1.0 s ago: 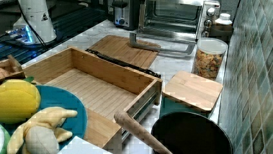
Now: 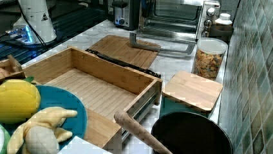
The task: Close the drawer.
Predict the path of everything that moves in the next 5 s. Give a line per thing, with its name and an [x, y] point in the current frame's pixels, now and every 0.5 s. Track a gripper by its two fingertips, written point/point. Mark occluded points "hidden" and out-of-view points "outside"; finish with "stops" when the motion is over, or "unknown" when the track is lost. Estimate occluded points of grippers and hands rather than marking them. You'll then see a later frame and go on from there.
wooden drawer with black handle: [94, 86] [94, 86] [94, 86] [94, 86] [89, 89] [78, 97] [67, 104] [45, 122] [40, 125] stops
black robot gripper: [144, 16]/[146, 17] [147, 41]/[150, 42] [141, 55]/[144, 56] [138, 63]/[141, 64] [132, 70]/[135, 71] [123, 77]/[126, 78] [113, 84]/[116, 85] [92, 102]/[96, 103] [88, 105]/[92, 107] stops

